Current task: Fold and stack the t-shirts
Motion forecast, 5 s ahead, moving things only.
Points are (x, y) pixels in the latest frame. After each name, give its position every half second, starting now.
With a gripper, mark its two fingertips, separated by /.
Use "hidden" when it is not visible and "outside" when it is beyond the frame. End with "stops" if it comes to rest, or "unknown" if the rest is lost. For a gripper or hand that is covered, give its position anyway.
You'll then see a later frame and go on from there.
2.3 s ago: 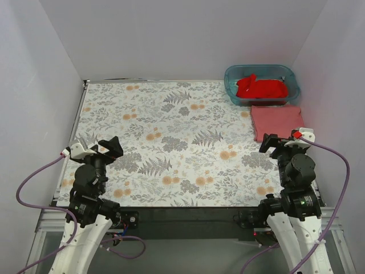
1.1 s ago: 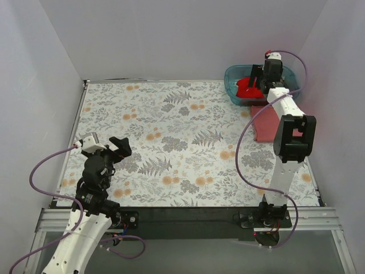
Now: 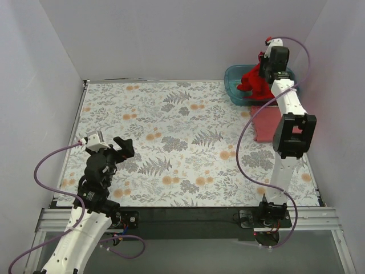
red t-shirt: (259, 82) (236, 106) (204, 134) (187, 148) (187, 148) (182, 144) (176, 139) stops
robot's left gripper: (112, 144)/(131, 138) (110, 143)/(128, 138) (113, 144)/(131, 139) (129, 145)/(146, 140) (146, 159)/(160, 151) (148, 141)/(150, 140) (137, 109)/(151, 104) (150, 160)/(166, 156) (156, 163)/(164, 161) (159, 162)/(164, 161) (160, 161)/(165, 159)
robot's right gripper: (262, 69)/(262, 69) (262, 56)/(262, 56) (182, 123)/(182, 123) (174, 124)/(184, 118) (204, 153)/(213, 148) (203, 166)/(209, 162) (206, 162)/(214, 158) stops

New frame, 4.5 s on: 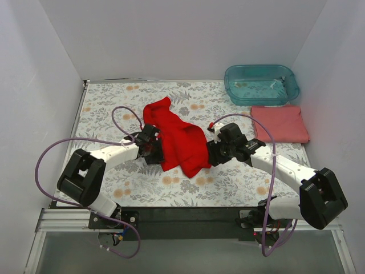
red t-shirt: (176, 138) (176, 138) (175, 138) (175, 136) (173, 135) (173, 135) (172, 135) (170, 128) (162, 97) (172, 103) (178, 125)
robot's left gripper: (159, 162)/(164, 161) (160, 161)/(165, 159) (161, 161)/(162, 161) (149, 144)/(150, 143) (141, 137)/(142, 137) (141, 137)/(142, 136) (142, 136)/(143, 136) (132, 116)/(133, 116) (94, 43)/(95, 42) (104, 106)/(104, 105) (115, 144)/(116, 143)
robot's right gripper: (208, 162)/(216, 158) (208, 162)/(216, 158) (209, 163)/(216, 159) (205, 165)/(213, 163) (198, 165)/(204, 163) (201, 166)/(206, 163) (201, 170)/(206, 166) (203, 152)/(203, 152) (241, 51)/(241, 51) (234, 122)/(234, 122) (226, 164)/(233, 163)

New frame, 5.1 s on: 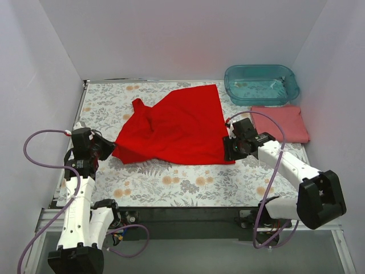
red t-shirt: (179, 130) (179, 130) (177, 126) (181, 119) (181, 124) (181, 125) (181, 125) (177, 118) (173, 110) (161, 97) (154, 112)
robot's left gripper: (115, 144)/(115, 143) (115, 147)/(116, 146) (125, 139)/(126, 138) (123, 130)/(124, 130) (118, 136)/(119, 135) (122, 143)/(123, 142) (124, 143)/(125, 143) (124, 144)/(125, 143) (117, 122)/(117, 122) (60, 63)/(61, 62) (10, 45)/(11, 44)
robot's right gripper: (225, 159)/(231, 158) (215, 153)/(220, 152) (216, 134)/(221, 135) (225, 129)/(230, 129) (230, 141)/(238, 142) (233, 153)/(241, 153) (232, 153)/(240, 155) (235, 153)/(235, 153) (235, 127)/(235, 127) (273, 72)/(273, 72) (301, 64)/(301, 64)

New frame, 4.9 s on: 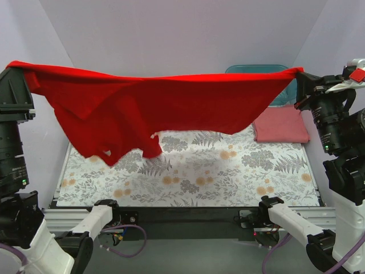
red t-shirt: (149, 103) (170, 145) (178, 164) (178, 159) (179, 158) (179, 160) (180, 164) (180, 167) stops
robot's left gripper: (14, 59)/(15, 58) (83, 44)/(84, 43) (129, 103)/(130, 103) (124, 102)/(125, 101) (127, 103)/(127, 103) (122, 108)/(122, 107) (125, 127)/(126, 126) (130, 141)/(130, 140) (132, 146)/(133, 145) (130, 125)/(131, 124) (136, 126)/(137, 126)
robot's right gripper: (299, 70)/(299, 70) (267, 67)/(267, 67) (235, 110)/(235, 110) (232, 102)/(232, 102) (233, 101)/(233, 101) (237, 105)/(237, 105) (239, 117)/(239, 117) (240, 127)/(240, 127) (236, 132)/(242, 132) (193, 133)/(198, 130) (155, 144)/(157, 140)

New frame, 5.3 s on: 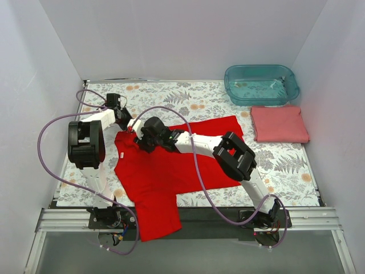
robot's left gripper: (138, 127)/(138, 127) (140, 128)/(141, 127) (140, 128)/(141, 127) (137, 128)/(138, 128) (132, 139)/(133, 138) (132, 152)/(133, 151) (135, 168)/(136, 167) (137, 173)/(138, 172) (136, 178)/(139, 173) (117, 150)/(123, 142) (120, 141)/(123, 137)
robot's right gripper: (140, 148)/(142, 143) (138, 152)/(140, 146) (139, 148)/(139, 148) (141, 147)/(141, 147) (154, 156)/(154, 156) (161, 162)/(161, 162) (163, 163)/(163, 163) (167, 162)/(167, 162) (170, 168)/(170, 162) (205, 121)/(210, 118) (222, 124)/(226, 124)

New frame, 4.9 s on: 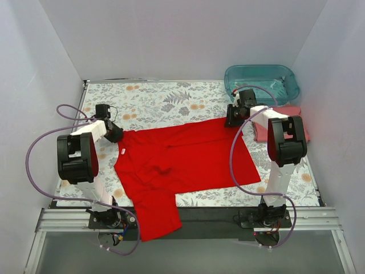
red t-shirt: (180, 167) (179, 161) (177, 158) stops
robot's left gripper: (120, 139)/(122, 137) (120, 127)/(121, 125) (120, 129)/(129, 121) (132, 167)/(141, 159) (138, 165)/(143, 160) (138, 165)/(143, 160) (139, 163)/(140, 163) stops
robot's right gripper: (225, 125)/(229, 125) (233, 121)/(237, 123) (212, 128)/(216, 129) (178, 152)/(183, 153) (170, 153)/(175, 155) (166, 152)/(171, 155) (165, 152)/(168, 154) (166, 155)/(166, 155) (167, 156)/(167, 156) (169, 156)/(169, 156) (170, 157)/(170, 157)

